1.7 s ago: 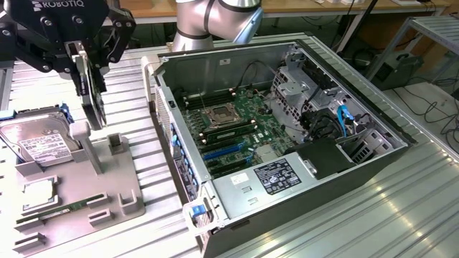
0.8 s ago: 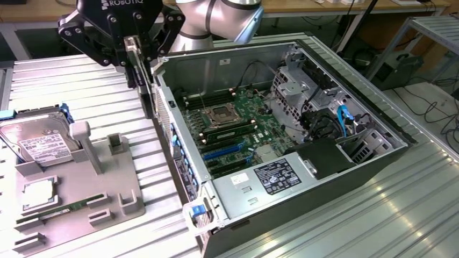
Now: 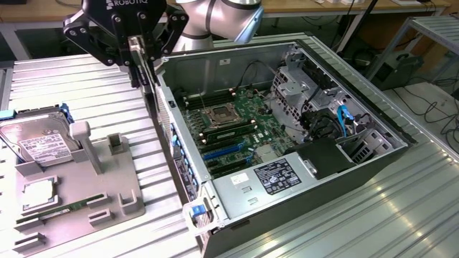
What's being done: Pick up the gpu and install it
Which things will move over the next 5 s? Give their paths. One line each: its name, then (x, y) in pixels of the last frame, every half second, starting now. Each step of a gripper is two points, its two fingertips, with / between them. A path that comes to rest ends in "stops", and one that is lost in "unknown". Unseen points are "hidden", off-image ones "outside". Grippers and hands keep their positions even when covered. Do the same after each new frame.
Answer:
graphics card with black fan: (146, 78) (148, 78) (151, 77) (154, 77) (158, 76) (161, 76) (164, 75) (167, 75) (169, 74) (172, 74) (175, 73)
gripper: (151, 79)/(138, 82) (153, 79)/(140, 82) (156, 78)/(144, 81) (159, 78)/(147, 81) (162, 77)/(150, 80) (165, 77)/(153, 80) (168, 77)/(155, 79) (170, 76)/(158, 79) (173, 76)/(161, 79) (175, 75)/(163, 78) (178, 75)/(166, 78)

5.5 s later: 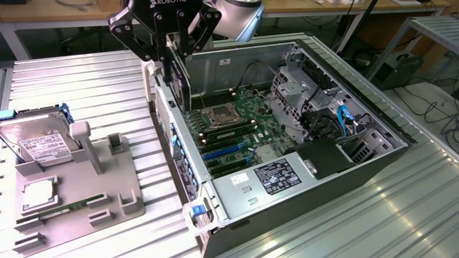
graphics card with black fan: (178, 72) (181, 72) (184, 71) (187, 71) (189, 70) (191, 70) (194, 69) (197, 69) (199, 68) (203, 68) (206, 67)
gripper: (181, 75)/(169, 77) (184, 74)/(172, 77) (186, 74)/(175, 76) (189, 73)/(177, 76) (191, 73)/(180, 76) (194, 73)/(182, 75) (196, 72)/(185, 75) (199, 72)/(188, 74) (201, 71)/(190, 74) (204, 71)/(193, 73) (207, 70)/(196, 73)

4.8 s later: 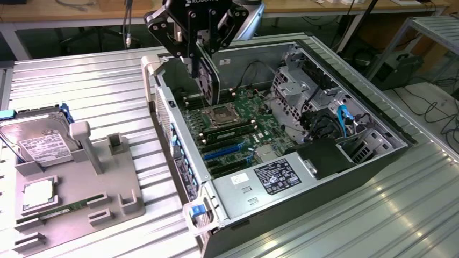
graphics card with black fan: (204, 67) (208, 67) (210, 67) (213, 66) (215, 66) (218, 65) (221, 65) (224, 64) (227, 64) (230, 63) (236, 62)
gripper: (206, 71)/(195, 73) (209, 70)/(198, 73) (212, 70)/(201, 72) (214, 69)/(203, 72) (216, 69)/(206, 71) (219, 68)/(209, 71) (222, 68)/(212, 70) (225, 67)/(214, 70) (227, 67)/(217, 70) (232, 66)/(221, 69) (236, 66)/(226, 68)

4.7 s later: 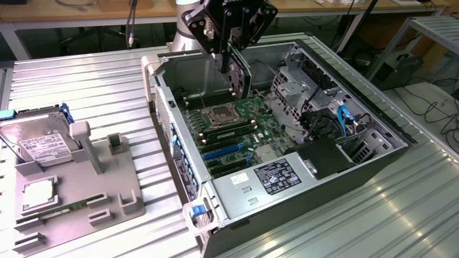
graphics card with black fan: (232, 63) (239, 62) (247, 60) (255, 59) (261, 58) stops
gripper: (233, 66)/(223, 69) (239, 65)/(229, 68) (247, 64)/(238, 66) (256, 63)/(247, 65) (265, 61)/(256, 63) stops

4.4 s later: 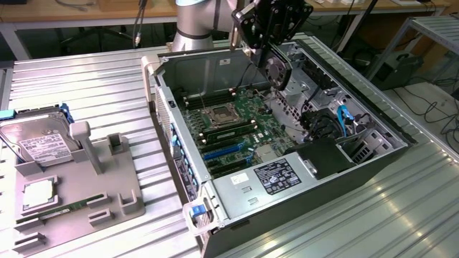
graphics card with black fan: (265, 57) (264, 56) (263, 56) (262, 55) (261, 55) (260, 55) (260, 54) (259, 54) stops

